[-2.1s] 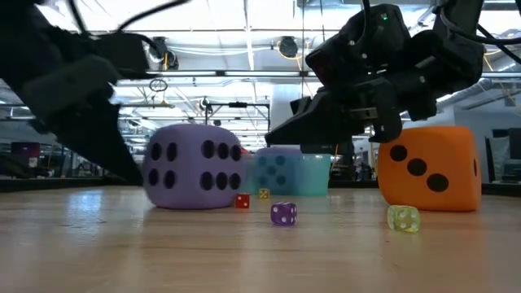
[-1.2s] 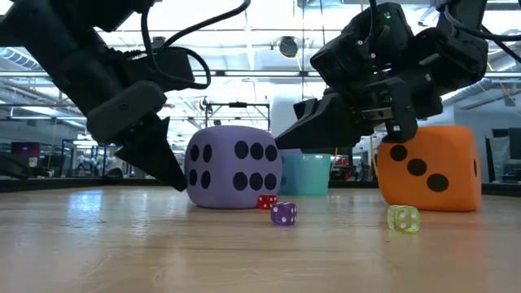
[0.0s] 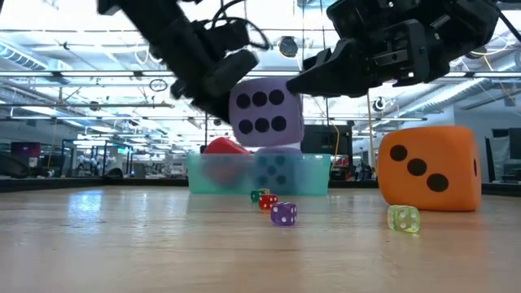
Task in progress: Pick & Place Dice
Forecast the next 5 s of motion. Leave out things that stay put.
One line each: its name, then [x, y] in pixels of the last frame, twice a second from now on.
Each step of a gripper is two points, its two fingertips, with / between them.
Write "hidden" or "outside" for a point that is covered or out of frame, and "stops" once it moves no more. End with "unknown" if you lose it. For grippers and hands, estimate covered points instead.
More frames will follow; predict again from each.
large purple foam die: [266, 112] [274, 107] [276, 112] [277, 121] [278, 129] [272, 129] [270, 130] [268, 144] [266, 162] [265, 168] [265, 168]
large red foam die: [226, 162] [226, 162] [228, 162] [230, 162] [231, 162] [231, 162] [230, 163] [234, 165] [238, 168] stops
large purple foam die: [278, 170] [278, 170] [279, 170] [282, 170] [284, 170] [284, 170] [293, 170] [298, 170] [301, 171] stops
robot's left gripper: [250, 121]/[251, 121] [264, 103]/[265, 103] [261, 112]/[261, 112] [262, 119]/[262, 119] [263, 138]/[263, 138] [257, 134]/[257, 134] [256, 128]/[258, 128] [260, 122]/[262, 121] [255, 94]/[256, 94] [199, 19]/[199, 19] [171, 52]/[171, 52]
robot's right gripper: [281, 107]/[281, 107] [281, 105]/[281, 105] [283, 113]/[283, 113] [286, 115]/[286, 115] [288, 121]/[288, 121] [288, 121]/[288, 121] [292, 117]/[292, 117] [300, 129]/[300, 129] [299, 111]/[299, 111] [349, 70]/[349, 70] [366, 88]/[366, 88]

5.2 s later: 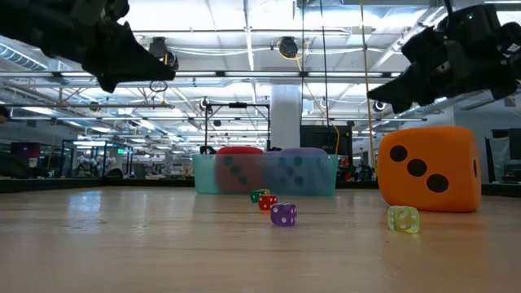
large orange foam die: [429, 168] [429, 168] [429, 168] [429, 168] [429, 168] [429, 168] [370, 168] [334, 168] [325, 168] [326, 163] [314, 146]
robot's left gripper: [175, 72]/[175, 72] [196, 105]/[197, 104] [211, 91]/[211, 89] [262, 103]/[263, 102] [248, 81]/[248, 79] [238, 61]/[238, 60] [227, 78]/[227, 78] [234, 140]/[234, 140] [268, 146]/[268, 146] [294, 157]/[294, 157] [309, 134]/[309, 133]
robot's right gripper: [370, 101]/[370, 101] [374, 124]/[374, 124] [382, 140]/[382, 140] [386, 106]/[386, 106] [450, 90]/[450, 90] [502, 174]/[502, 174] [396, 165]/[396, 165] [355, 174]/[355, 174] [350, 170]/[350, 170] [348, 167]/[348, 167] [318, 140]/[318, 140]

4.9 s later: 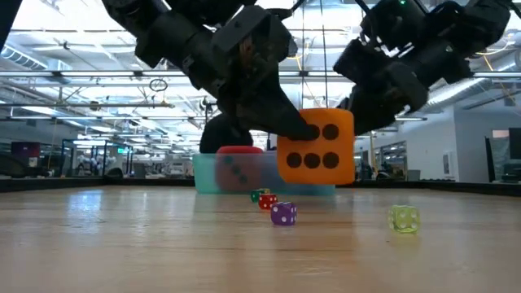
large orange foam die: [316, 146] [305, 146] [300, 111] [295, 96] [292, 110] [290, 117] [282, 107] [270, 102] [262, 103] [259, 110] [253, 112]
robot's left gripper: [310, 131]/[311, 131] [298, 132]/[298, 132] [287, 112]/[288, 111] [278, 118]/[278, 118] [276, 123]/[276, 123] [277, 116]/[278, 115] [271, 90]/[271, 90] [254, 111]/[255, 110] [245, 118]/[246, 118] [246, 114]/[247, 114] [240, 90]/[241, 90]
robot's right gripper: [320, 143]/[320, 143] [313, 136]/[313, 136] [307, 99]/[307, 99] [301, 90]/[301, 90] [302, 101]/[302, 101] [304, 110]/[304, 110] [304, 111]/[304, 111] [272, 91]/[272, 91] [269, 97]/[269, 97] [277, 113]/[277, 113] [276, 112]/[276, 112]

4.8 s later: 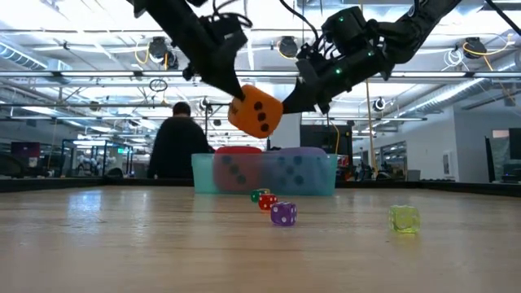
large orange foam die: [256, 111] [249, 114] [249, 125] stops
robot's left gripper: [244, 95]/[245, 95] [231, 103]/[232, 103] [226, 113]/[227, 113] [221, 102]/[222, 102] [249, 69]/[249, 69] [254, 97]/[254, 97] [256, 60]/[256, 60] [177, 3]/[177, 3] [160, 48]/[160, 48] [150, 53]/[150, 53] [147, 78]/[147, 78]
robot's right gripper: [277, 113]/[277, 113] [275, 110]/[275, 110] [276, 112]/[276, 112] [286, 111]/[286, 111] [333, 93]/[333, 93] [358, 118]/[358, 118] [360, 116]/[360, 116] [361, 115]/[361, 115] [360, 107]/[360, 107] [375, 98]/[375, 98] [385, 98]/[385, 98]

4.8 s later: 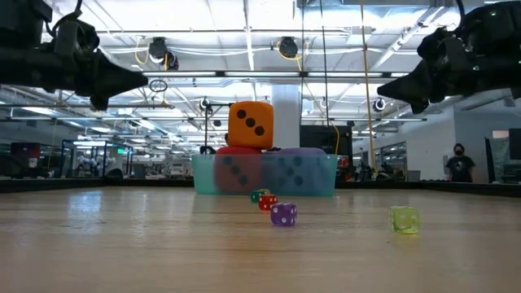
robot's left gripper: [148, 79]/[148, 78] [146, 77]/[146, 77] [144, 94]/[144, 94] [142, 81]/[141, 79] [137, 75]/[136, 72] [134, 71]/[132, 68] [143, 80]/[143, 78] [143, 79]/[141, 77] [146, 93]/[145, 90] [146, 90]/[146, 87] [147, 86]/[146, 84]
robot's right gripper: [382, 98]/[382, 98] [389, 97]/[389, 97] [389, 112]/[389, 112] [390, 105]/[390, 105] [399, 94]/[399, 94] [402, 92]/[402, 92] [400, 84]/[400, 84] [386, 52]/[386, 52] [370, 75]/[370, 75] [364, 97]/[357, 103] [386, 138]/[364, 147]

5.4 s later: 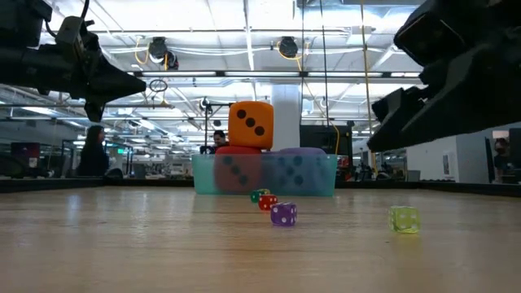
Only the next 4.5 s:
small translucent lime die: [404, 219] [404, 219] [402, 219] [396, 218] [383, 216] [370, 150] [357, 67] [350, 5] [366, 28] [375, 46]
robot's right gripper: [392, 152]/[365, 159] [391, 188]/[357, 190] [411, 226]/[375, 220] [388, 238]/[360, 234] [381, 237]/[365, 235] [363, 207]/[355, 208] [336, 3]/[331, 10] [352, 15]/[350, 19] [370, 25]/[368, 28] [380, 60]/[379, 63]

